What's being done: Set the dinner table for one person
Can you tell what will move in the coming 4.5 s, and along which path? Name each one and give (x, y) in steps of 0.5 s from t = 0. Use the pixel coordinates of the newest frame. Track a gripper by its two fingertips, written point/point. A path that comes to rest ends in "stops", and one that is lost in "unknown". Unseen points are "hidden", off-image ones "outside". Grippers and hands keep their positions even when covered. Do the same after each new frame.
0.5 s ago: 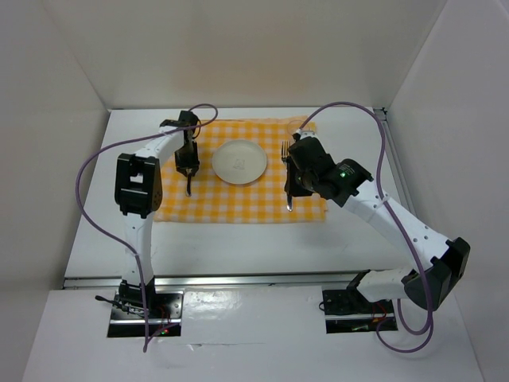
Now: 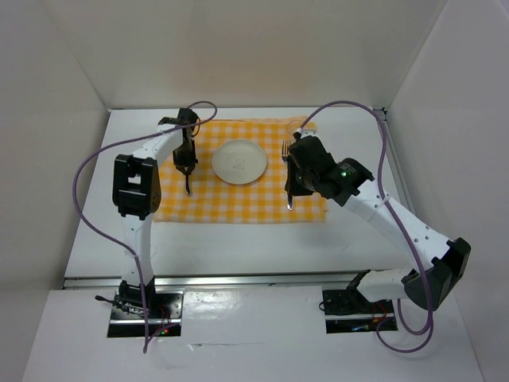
silver table knife: (188, 168) (235, 172) (281, 177) (296, 180) (298, 186) stops
silver fork: (287, 172) (306, 162) (325, 152) (327, 155) (327, 154) (275, 153) (203, 155) (193, 171) stops
robot's left gripper: (186, 173)/(189, 172) (239, 160)/(242, 160) (279, 183)/(282, 182) (291, 186)/(297, 184) (288, 178)/(296, 176) (181, 108)/(187, 104) (136, 132)/(143, 127) (138, 142)/(145, 137) stops
robot's right gripper: (288, 187)/(292, 187) (297, 177)/(301, 178) (318, 168)/(322, 170) (321, 171)/(325, 172) (321, 170)/(325, 171) (271, 168)/(275, 169) (198, 169)/(201, 169) (190, 184)/(194, 185) (177, 175)/(195, 178) (254, 142)/(283, 147)

